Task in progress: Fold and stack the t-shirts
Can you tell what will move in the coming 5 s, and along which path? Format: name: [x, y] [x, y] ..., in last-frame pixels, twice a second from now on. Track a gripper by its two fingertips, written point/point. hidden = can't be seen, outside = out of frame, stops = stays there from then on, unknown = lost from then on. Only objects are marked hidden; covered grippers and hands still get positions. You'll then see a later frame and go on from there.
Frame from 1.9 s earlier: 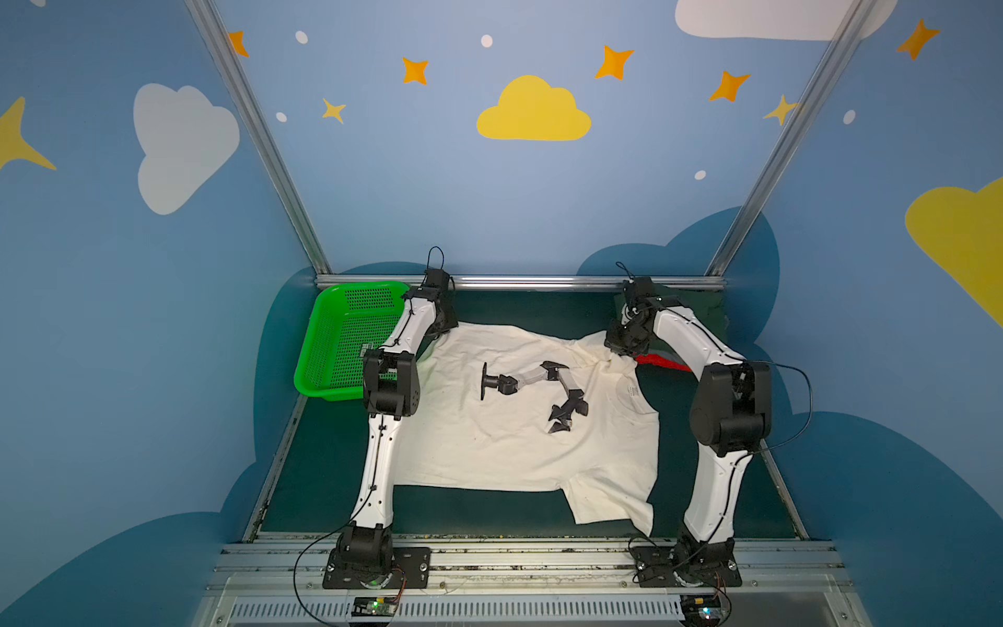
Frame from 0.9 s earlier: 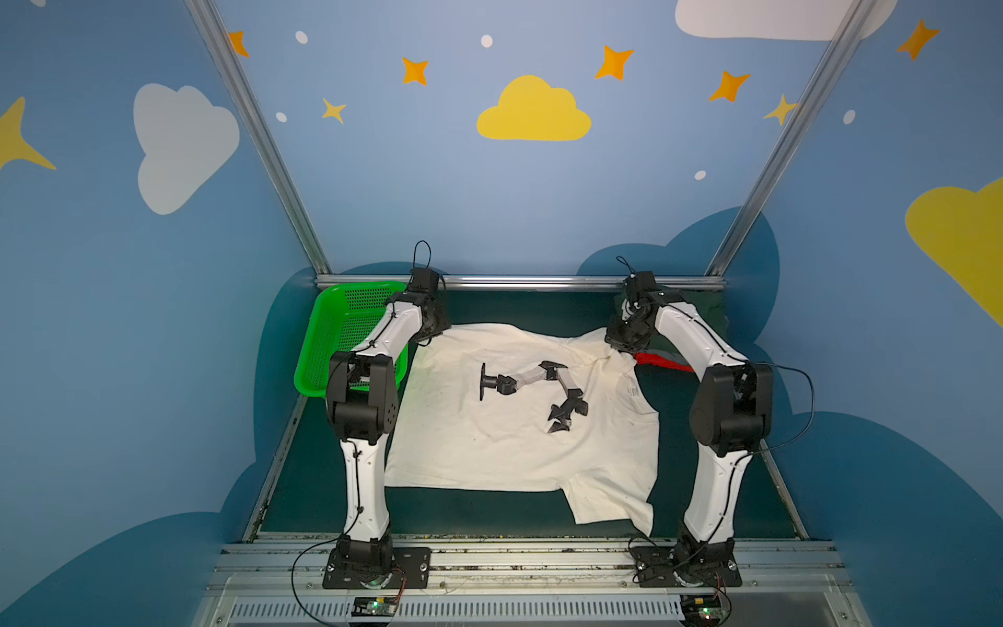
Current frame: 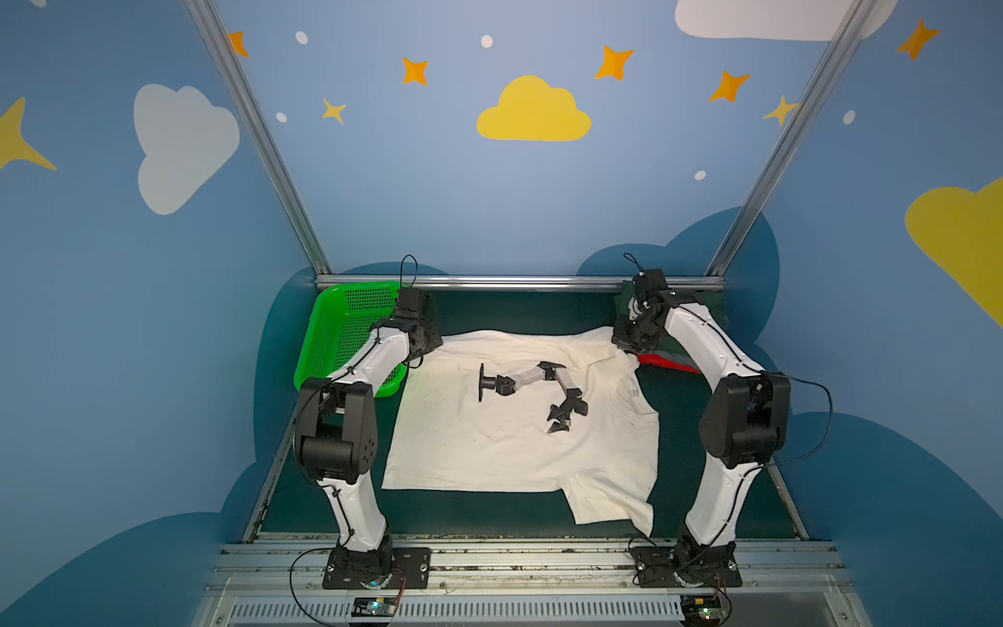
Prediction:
robot's left gripper: [424, 342]/[424, 342] [418, 346]/[418, 346] [413, 356]/[413, 356] [409, 358]/[409, 358] [408, 367]/[408, 367] [411, 366]/[411, 366] [420, 321]/[420, 321] [420, 339]/[420, 339] [419, 348]/[439, 339] stops
robot's right gripper: [618, 345]/[618, 345] [622, 347]/[622, 347] [626, 349]/[626, 349] [631, 351]/[631, 351] [634, 363]/[635, 363] [631, 369]/[631, 369] [625, 330]/[625, 330] [624, 351]/[624, 351] [626, 368]/[626, 368] stops

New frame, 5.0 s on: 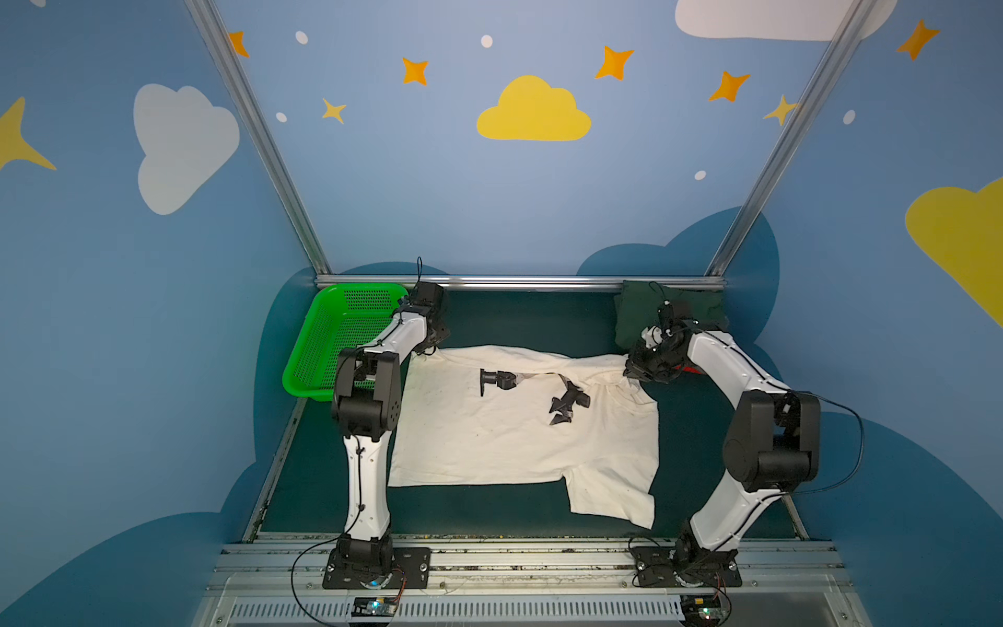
robot's left gripper: [419, 343]/[435, 332] [424, 343]/[430, 340] [424, 347]/[424, 347] [416, 344]/[417, 344] [407, 368]/[407, 368] [399, 381]/[411, 373] [406, 379]/[421, 370] [413, 382]/[428, 374] stops
robot's right gripper: [625, 372]/[625, 372] [625, 373]/[625, 373] [625, 373]/[625, 373] [625, 372]/[625, 372] [631, 373]/[631, 373] [626, 386]/[641, 395] [624, 401]/[640, 411] [627, 392]/[639, 399] [635, 387]/[635, 387] stops

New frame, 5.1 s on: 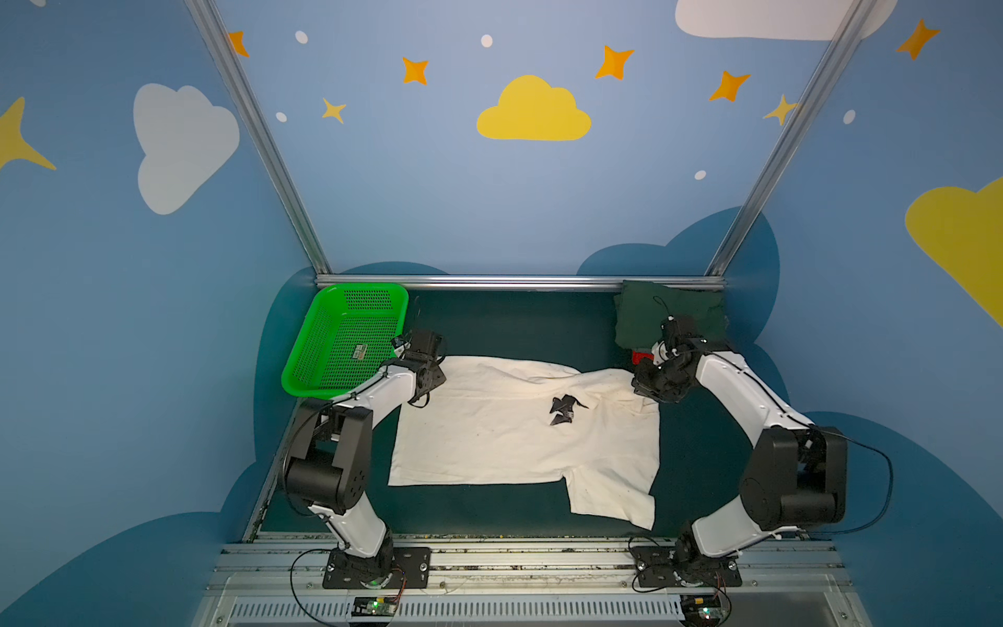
robot's right gripper: [634, 389]/[635, 389] [635, 391]/[635, 391] [626, 400]/[640, 406] [634, 390]/[645, 394] [639, 394]/[639, 394] [639, 390]/[639, 390] [637, 392]/[637, 392] [638, 398]/[638, 398] [627, 422]/[627, 422] [629, 418]/[649, 432] [630, 405]/[647, 418]

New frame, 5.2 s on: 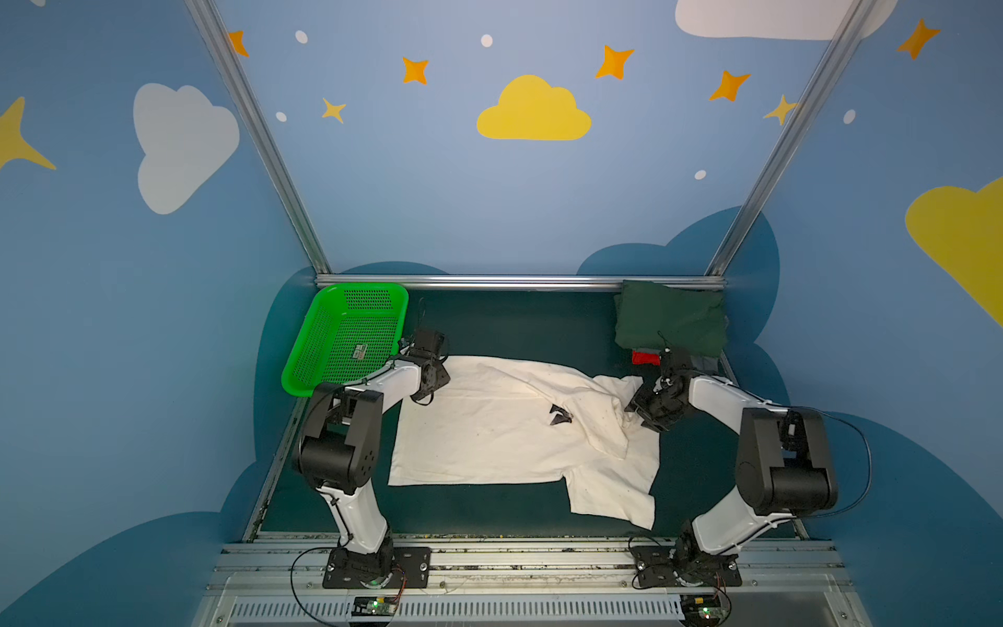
robot's left gripper: [422, 386]/[436, 377] [422, 387]/[436, 379] [425, 384]/[431, 381] [424, 384]/[431, 380] [421, 385]/[434, 378] [417, 385]/[451, 372] [412, 388]/[448, 373] [397, 420]/[433, 399] [387, 460]/[421, 434] stops
robot's right gripper: [629, 409]/[643, 421] [635, 405]/[635, 405] [642, 364]/[642, 364] [645, 351]/[645, 351] [641, 344]/[646, 350] [637, 324]/[664, 344] [645, 360]/[678, 381] [642, 412]/[675, 435] [630, 434]/[660, 460] stops

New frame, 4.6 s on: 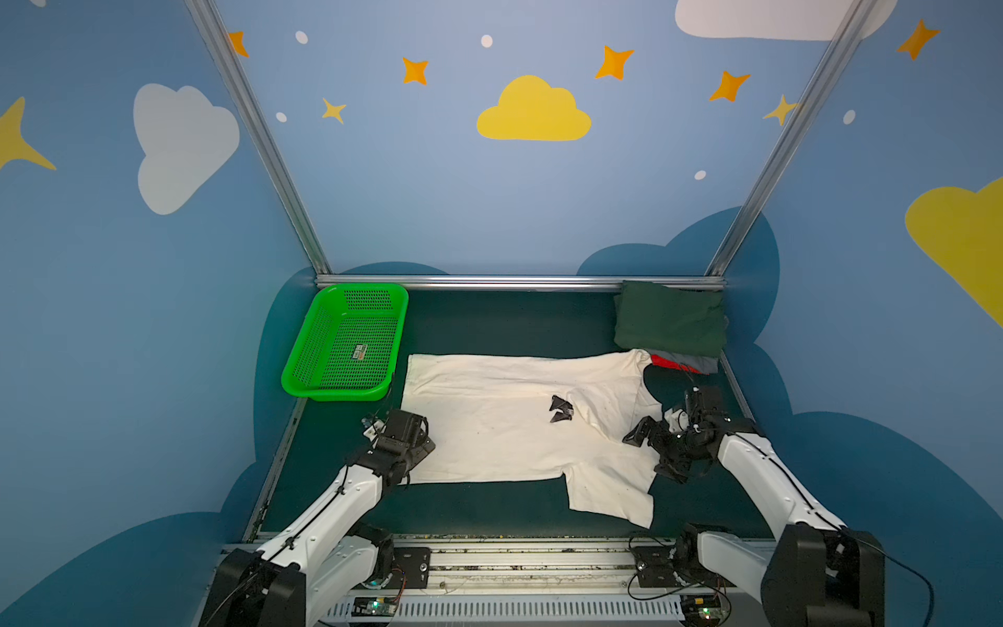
robot's left gripper: [390, 468]/[421, 441] [392, 465]/[423, 438] [393, 466]/[425, 439] [389, 484]/[421, 455] [388, 496]/[416, 469] [388, 490]/[408, 472] [399, 471]/[404, 465] [406, 452]/[406, 451] [408, 445]/[408, 445] stops
robot's right gripper: [626, 438]/[655, 464] [625, 436]/[653, 462] [625, 436]/[653, 461] [627, 428]/[656, 453] [628, 425]/[658, 449] [632, 427]/[662, 452] [632, 427]/[662, 452] [634, 430]/[665, 455] [621, 450]/[653, 474] [613, 467]/[647, 489] [613, 468]/[647, 491]

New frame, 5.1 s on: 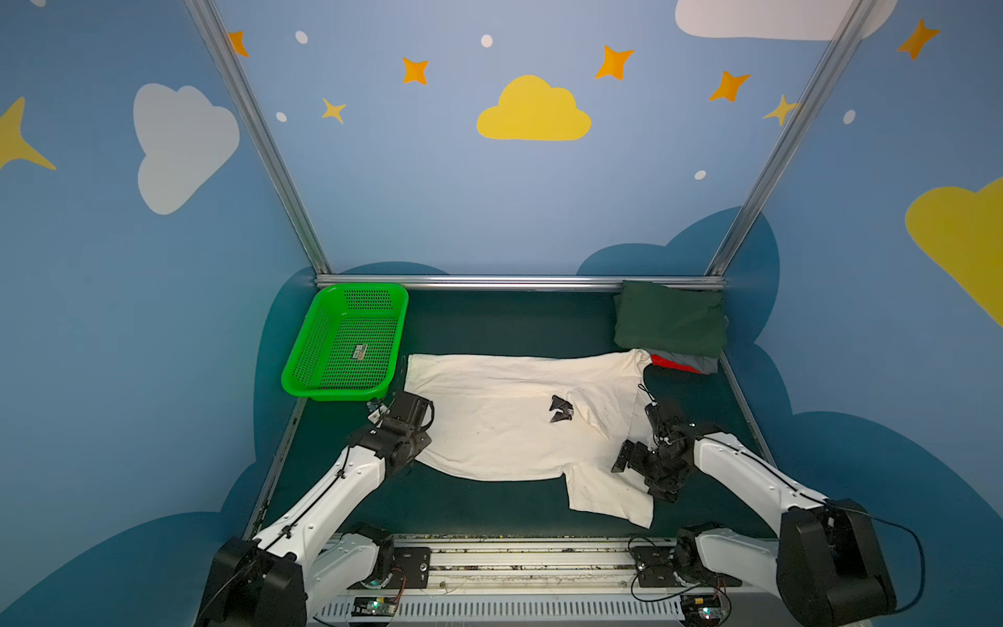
white printed t-shirt: [536, 423] [536, 423] [535, 422] [533, 418] [533, 408] [532, 400] [531, 398] stops
robot's left gripper: [409, 443]/[409, 443] [409, 443]/[409, 443] [410, 443]/[410, 443] [406, 442]/[406, 442] [402, 423]/[402, 423] [403, 413]/[403, 413] [404, 407]/[404, 407] [404, 408]/[404, 408] [405, 403]/[405, 403] [402, 398]/[402, 398] [392, 395]/[416, 379]
robot's right gripper: [614, 469]/[647, 491] [615, 476]/[641, 493] [623, 477]/[623, 477] [624, 442]/[624, 442] [626, 423]/[626, 423] [623, 408]/[623, 408] [620, 393]/[620, 393] [620, 390]/[620, 390] [619, 396]/[619, 396] [619, 383]/[619, 383] [614, 376]/[633, 392]

